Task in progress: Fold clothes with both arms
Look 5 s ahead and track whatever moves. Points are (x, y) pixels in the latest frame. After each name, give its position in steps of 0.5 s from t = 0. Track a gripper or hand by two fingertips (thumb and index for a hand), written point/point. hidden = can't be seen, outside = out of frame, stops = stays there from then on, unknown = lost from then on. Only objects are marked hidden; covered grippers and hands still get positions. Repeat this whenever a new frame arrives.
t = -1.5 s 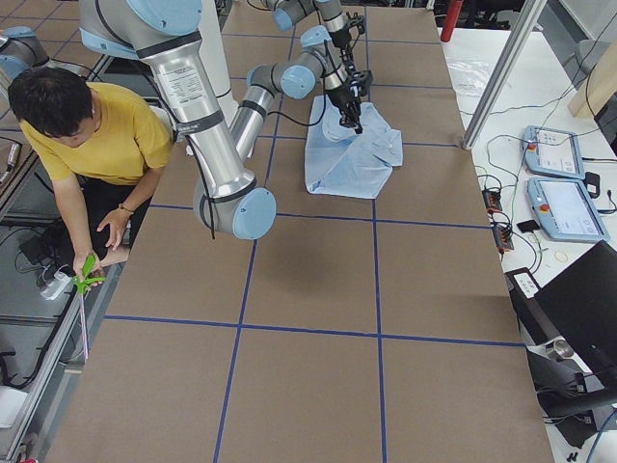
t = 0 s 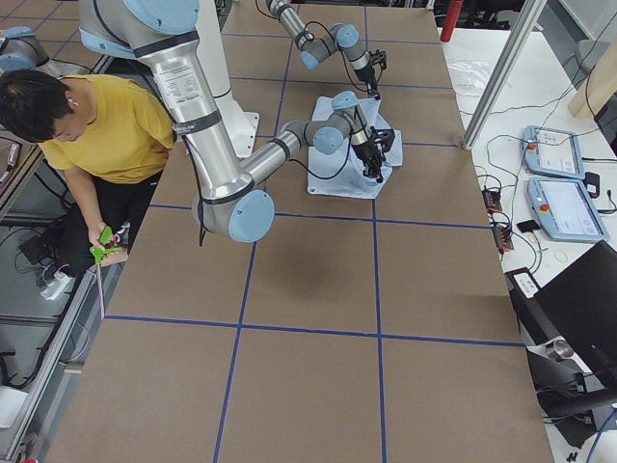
light blue shirt: (351, 149) (351, 149) (351, 149) (351, 149) (351, 148) (351, 148) (351, 148) (356, 125) (369, 118) (383, 114) (385, 114)
green-handled reacher tool: (101, 260) (102, 259) (103, 257) (104, 255) (105, 255) (107, 254) (108, 253) (108, 253) (108, 245) (109, 236) (114, 225)
small blue and white packet: hidden hidden hidden hidden hidden hidden hidden (150, 181) (137, 197) (120, 216) (115, 218)
hand on the left: (106, 240)/(101, 250) (107, 239)/(103, 248) (108, 238)/(104, 246) (108, 237)/(106, 245) (109, 236)/(108, 245) (110, 237)/(108, 245) (112, 238)/(109, 246) (113, 238)/(110, 246) (110, 232)/(107, 239) (106, 224)/(104, 231) (108, 217)/(106, 224)
hand on the right: outside outside outside outside outside outside outside (149, 175)/(154, 183) (136, 193)/(137, 201) (120, 215)/(116, 224) (116, 218)/(114, 227)
robot's left gripper: (378, 99)/(378, 99) (384, 93)/(384, 93) (380, 90)/(378, 98) (352, 88)/(347, 96) (329, 97)/(325, 105) (325, 103)/(322, 108) (326, 98)/(326, 98) (367, 76)/(367, 76) (410, 77)/(410, 78) (424, 70)/(422, 75) (419, 58)/(413, 71)
robot's right gripper: (380, 182)/(380, 182) (378, 184)/(378, 184) (381, 179)/(378, 186) (381, 169)/(377, 186) (381, 169)/(377, 186) (381, 170)/(377, 187) (380, 169)/(376, 186) (376, 156)/(372, 174) (372, 148)/(368, 166) (377, 144)/(371, 162) (386, 131)/(375, 146)

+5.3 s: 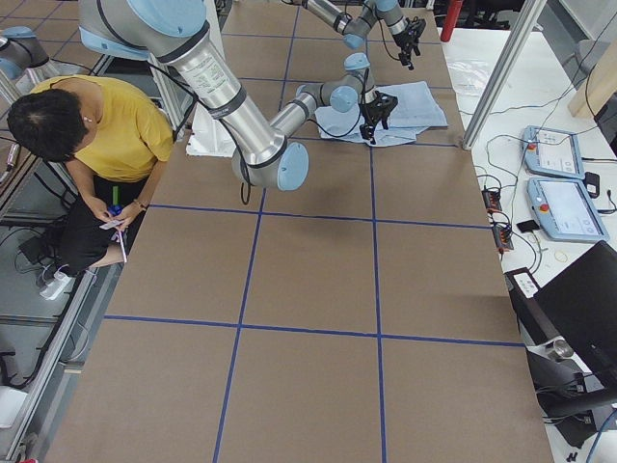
light blue shirt: (385, 114) (385, 114) (385, 114) (385, 114) (376, 124) (367, 135) stops
hand on the left: (109, 214)/(107, 221) (105, 216)/(103, 222) (101, 217)/(99, 223) (98, 219)/(96, 225) (103, 217)/(99, 224) stops
robot's right gripper: (384, 130)/(373, 143) (379, 134)/(369, 145) (374, 136)/(365, 147) (370, 141)/(370, 141) (361, 144)/(361, 144) (346, 158)/(346, 158) (352, 148)/(347, 158) (335, 132)/(333, 145) (325, 134)/(326, 143) (320, 137)/(323, 143) (318, 140)/(320, 143)

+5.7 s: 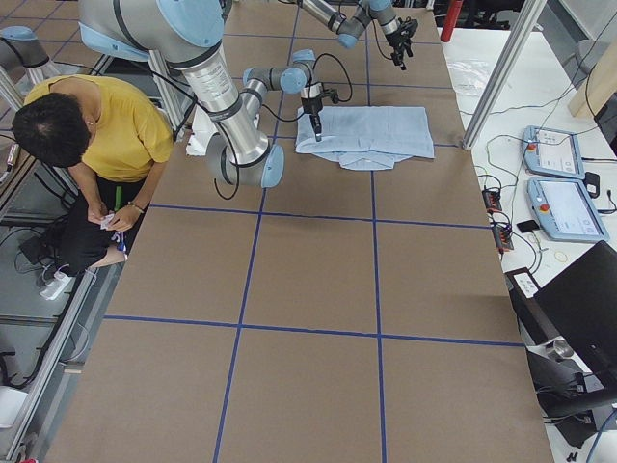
robot's left gripper: (410, 58)/(404, 71) (409, 59)/(403, 71) (408, 59)/(402, 71) (408, 59)/(402, 71) (408, 59)/(401, 71) (408, 59)/(401, 71) (408, 59)/(401, 71) (398, 66)/(393, 76) (357, 83)/(352, 89) (320, 99)/(316, 106) (311, 105)/(308, 114)
robot's right gripper: (319, 141)/(319, 141) (318, 158)/(318, 158) (322, 159)/(323, 165) (343, 142)/(344, 155) (348, 148)/(349, 159) (348, 154)/(349, 165) (364, 171)/(367, 180) (371, 171)/(375, 183) (364, 157)/(363, 177) (356, 157)/(350, 178) (353, 155)/(348, 176)

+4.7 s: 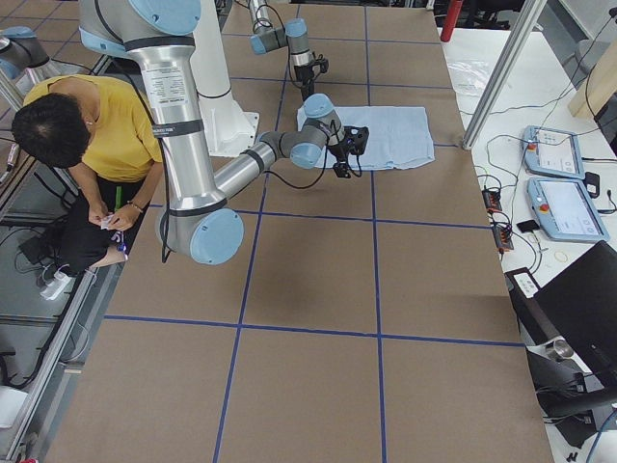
robot's left gripper: (313, 102)/(310, 110) (310, 107)/(308, 115) (310, 107)/(308, 115) (308, 109)/(305, 116) stops
robot's right gripper: (354, 156)/(349, 177) (353, 155)/(347, 176) (352, 155)/(346, 176) (351, 155)/(346, 176) (351, 155)/(345, 176) (340, 147)/(331, 166) (317, 132)/(306, 143) (305, 133)/(294, 142) (304, 136)/(293, 145) stops

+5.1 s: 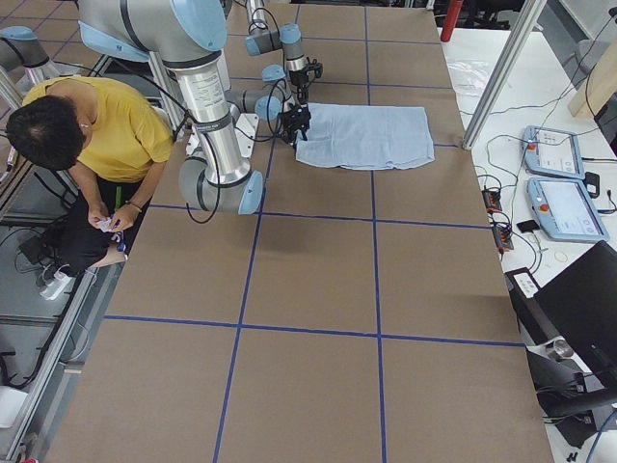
light blue shirt: (365, 137) (365, 137) (351, 133) (335, 129) (324, 126) (324, 126) (330, 126) (336, 126) (340, 127) stops
robot's left gripper: (307, 112)/(307, 112) (307, 112)/(307, 112) (306, 111)/(306, 111) (297, 94)/(296, 95) (281, 68)/(281, 68) (296, 75)/(296, 75) (323, 79)/(323, 79) (345, 92)/(345, 92) (353, 99)/(353, 99) (355, 98)/(355, 98) (362, 90)/(361, 97)
robot's right gripper: (305, 140)/(295, 148) (303, 143)/(302, 144) (304, 140)/(304, 140) (293, 124)/(293, 124) (282, 106)/(282, 106) (302, 105)/(302, 105) (324, 112)/(324, 112) (340, 119)/(340, 119) (354, 123)/(353, 124) (359, 124)/(359, 124) (369, 115)/(364, 125)

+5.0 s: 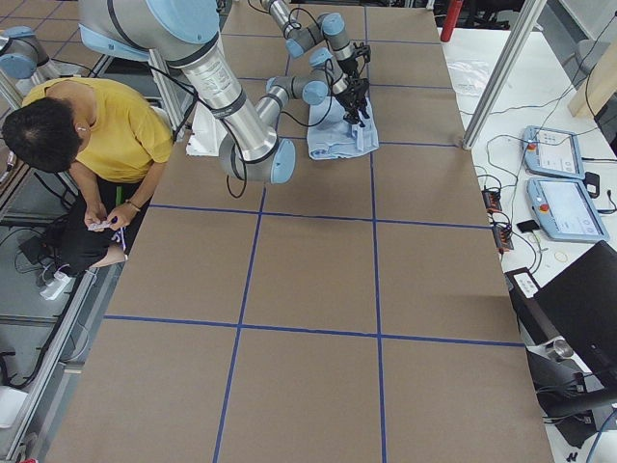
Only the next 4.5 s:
hand on the left: (99, 222)/(92, 228) (100, 222)/(92, 228) (100, 222)/(92, 229) (100, 222)/(92, 229) (99, 223)/(92, 229) (99, 224)/(92, 230) (97, 223)/(91, 229) (93, 215)/(87, 219) (89, 221)/(81, 227) (87, 236)/(76, 246)
robot's left gripper: (362, 90)/(360, 97) (359, 88)/(356, 100) (356, 95)/(353, 107) (370, 91)/(368, 105) (389, 80)/(386, 94) (389, 73)/(383, 84) stops
robot's right gripper: (369, 116)/(364, 125) (372, 108)/(364, 124) (372, 112)/(365, 128) (372, 112)/(365, 128) (372, 112)/(365, 128) (357, 114)/(349, 131) (323, 122)/(316, 139) (323, 132)/(317, 148) stops

